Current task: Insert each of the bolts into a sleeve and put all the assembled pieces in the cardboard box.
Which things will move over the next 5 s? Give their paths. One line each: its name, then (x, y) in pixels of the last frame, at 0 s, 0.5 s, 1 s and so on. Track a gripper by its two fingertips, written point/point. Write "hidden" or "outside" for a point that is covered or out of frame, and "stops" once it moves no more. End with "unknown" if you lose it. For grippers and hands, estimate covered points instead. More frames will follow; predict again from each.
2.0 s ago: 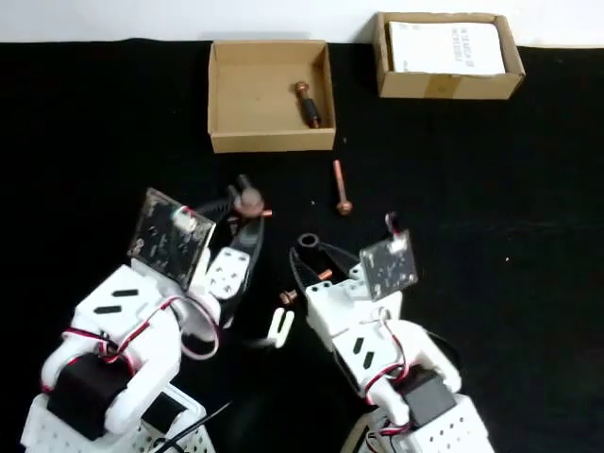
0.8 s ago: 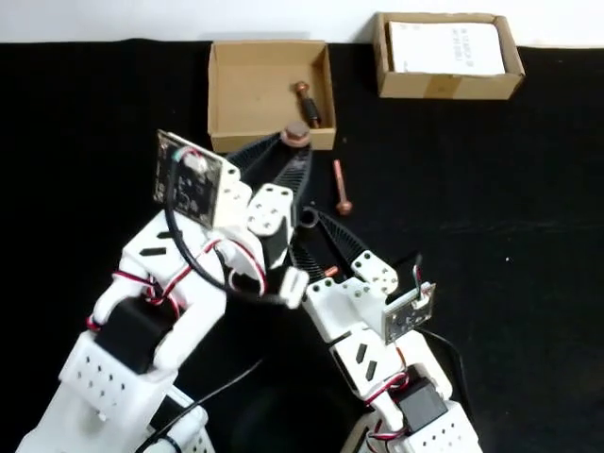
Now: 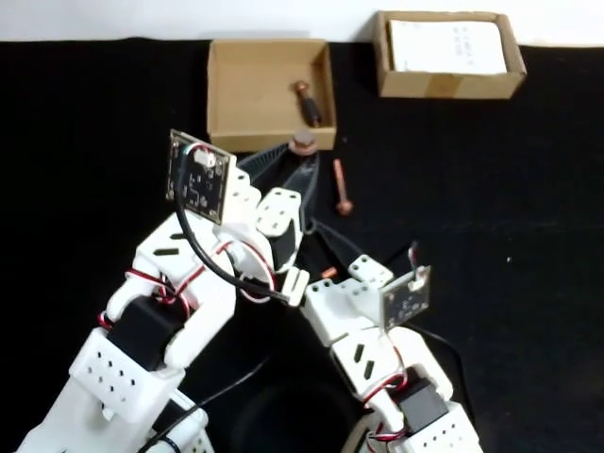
copper bolt: (302, 166) (302, 188) (303, 210) (306, 225) (325, 218) (341, 185) (322, 136) (305, 98) (303, 103) stops
black sleeve: (307, 229) (306, 231) (305, 232) (305, 233) (324, 225) (341, 192) (321, 143) (305, 104) (303, 109) (301, 110) (289, 116)
left gripper: (292, 143)/(315, 154) (290, 167)/(322, 183) (289, 191)/(330, 212) (272, 194)/(322, 221) (203, 177)/(251, 198) (141, 188)/(173, 192) (151, 216)/(177, 219) (159, 238)/(179, 241) stops
right gripper: (293, 231)/(316, 224) (292, 232)/(315, 225) (291, 233)/(315, 226) (292, 233)/(316, 226) (309, 220)/(336, 215) (324, 181)/(354, 181) (307, 133)/(334, 132) (293, 95)/(317, 94) (293, 105)/(315, 102) (293, 107)/(318, 102) (296, 88)/(326, 89)

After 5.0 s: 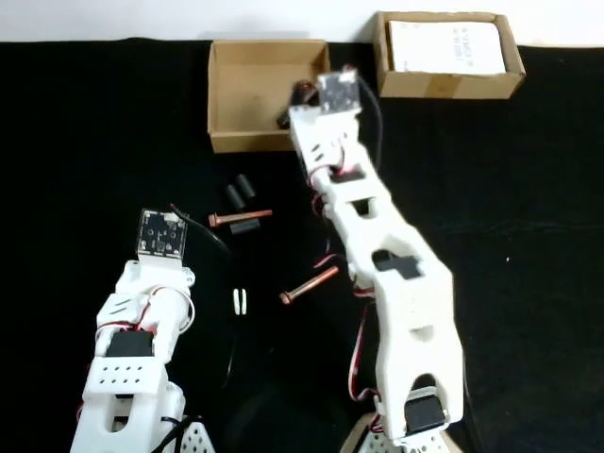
left gripper: (159, 238)/(179, 241) (143, 239)/(171, 239) (127, 239)/(162, 237) (121, 240)/(159, 235) stops
right gripper: (296, 88)/(326, 89) (279, 126)/(310, 126) (262, 164)/(294, 163) (249, 184)/(282, 186) (239, 192)/(272, 199) (229, 200)/(261, 213) (227, 208)/(257, 223) (228, 216)/(258, 227) (229, 210)/(260, 226) (232, 216)/(263, 219) (239, 232)/(263, 209)

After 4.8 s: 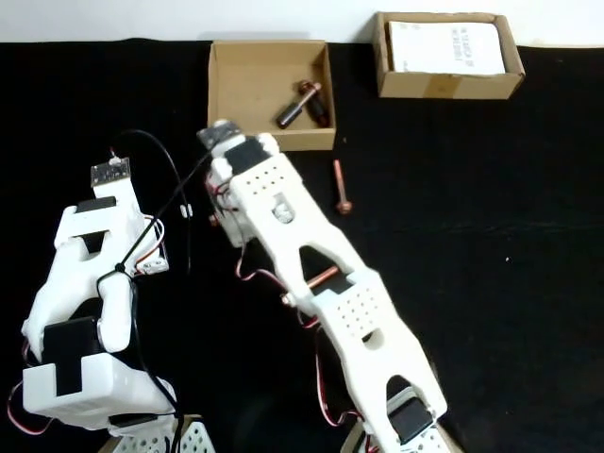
copper bolt: (240, 217) (240, 217) hidden hidden hidden hidden (242, 218) (242, 218) (242, 218) (234, 200) (230, 192)
black sleeve: hidden hidden hidden hidden hidden hidden (232, 193) hidden hidden hidden (224, 178)
black sleeve: hidden hidden hidden hidden hidden hidden (245, 186) hidden hidden hidden (239, 174)
left gripper: (123, 241)/(160, 234) (121, 241)/(159, 234) (95, 246)/(131, 235) (69, 252)/(104, 236) (67, 250)/(102, 233) (71, 246)/(107, 230) (75, 242)/(111, 226) (135, 230)/(171, 211) (194, 218)/(231, 196) (194, 203)/(232, 184) (181, 183)/(220, 161)
right gripper: (236, 230)/(266, 210) (243, 235)/(259, 208) (242, 236)/(252, 212) (241, 237)/(246, 216) (250, 224)/(257, 206) (262, 208)/(272, 192) (274, 193)/(288, 177) (344, 177)/(362, 166) (415, 162)/(436, 155) (419, 176)/(441, 171) (405, 183)/(427, 179)

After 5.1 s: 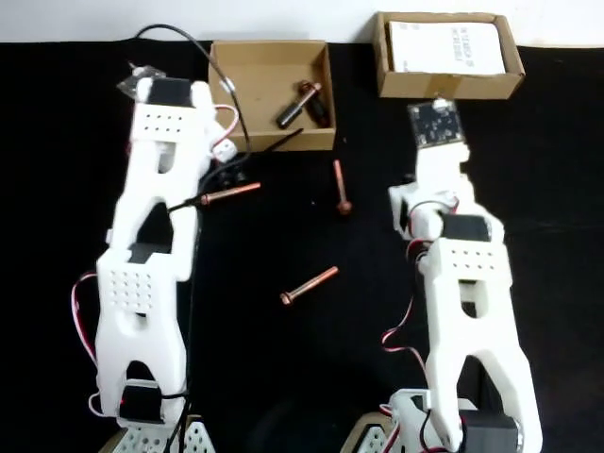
copper bolt: (230, 193) (228, 194) (226, 195) (224, 196) hidden hidden hidden (242, 185) (228, 184) (205, 182) (215, 173)
black sleeve: (412, 181) (407, 181) (402, 180) (397, 179) (393, 179) (390, 179) (395, 182) (402, 208) (372, 232) (315, 244) (286, 237)
black sleeve: (224, 177) hidden hidden hidden hidden hidden hidden hidden hidden hidden (199, 169)
black sleeve: (239, 174) (238, 173) (238, 173) (237, 173) hidden hidden hidden hidden hidden hidden (232, 162)
left gripper: (179, 179)/(219, 157) (182, 185)/(221, 163) (186, 190)/(223, 170) (189, 195)/(225, 176) (193, 191)/(223, 189) (196, 187)/(220, 197) (200, 186)/(220, 194) (219, 169)/(239, 176) (215, 161)/(238, 166) (192, 165)/(217, 169) (203, 159)/(230, 163)
right gripper: (402, 183)/(425, 178) (398, 182)/(420, 177) (394, 181)/(416, 175) (390, 179)/(412, 174) (386, 179)/(407, 174) (383, 179)/(405, 174) (387, 182)/(409, 176) (391, 212)/(414, 204) (358, 238)/(383, 228) (300, 250)/(325, 240) (270, 244)/(297, 232)

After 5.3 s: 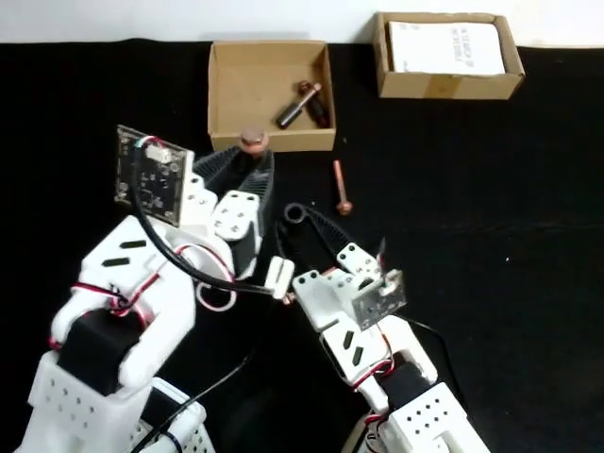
copper bolt: (252, 160) (280, 168) (294, 176) (293, 182) (302, 176) (297, 186) (308, 169) (318, 153) (328, 136) (306, 92) (294, 99)
black sleeve: (294, 217) (297, 217) (298, 217) hidden hidden hidden hidden hidden (327, 139) (305, 94) (293, 100)
left gripper: (241, 146)/(269, 151) (267, 153)/(295, 159) (282, 161)/(310, 169) (281, 167)/(307, 176) (293, 163)/(316, 173) (286, 176)/(311, 183) (208, 174)/(242, 180) (130, 172)/(174, 177) (52, 170)/(106, 174) (100, 220)/(134, 221) (123, 253)/(149, 253)
right gripper: (278, 223)/(307, 210) (282, 224)/(309, 211) (283, 225)/(309, 213) (282, 226)/(308, 214) (282, 226)/(308, 215) (281, 226)/(306, 216) (290, 194)/(316, 186) (299, 162)/(327, 156) (308, 129)/(338, 126) (290, 87)/(317, 85) (281, 94)/(304, 90)

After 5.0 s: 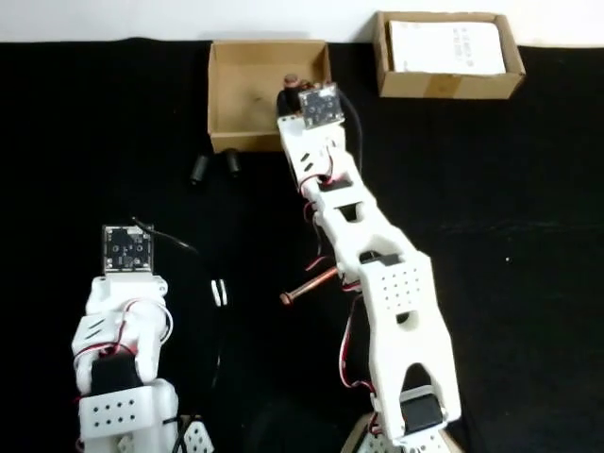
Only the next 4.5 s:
black sleeve: (289, 116) (285, 113) hidden hidden hidden (277, 105) stops
copper bolt: (293, 98) (302, 104) (305, 106) (304, 106) (302, 104) stops
black sleeve: (293, 99) (303, 109) (309, 114) (308, 114) (305, 113) stops
left gripper: (123, 253)/(149, 253) (122, 253)/(148, 253) (116, 255)/(142, 254) (115, 255)/(142, 254) (115, 255)/(142, 254) (115, 255)/(142, 254) (115, 255)/(142, 254) (115, 255)/(142, 254) (116, 259)/(142, 258) (119, 268)/(145, 267)
right gripper: (281, 93)/(304, 90) (279, 94)/(307, 91) (243, 95)/(286, 92) (231, 141)/(271, 134) (224, 142)/(262, 138) (218, 143)/(254, 141) (221, 163)/(251, 157) (236, 168)/(257, 163) (259, 181)/(279, 176) (306, 137)/(327, 133)

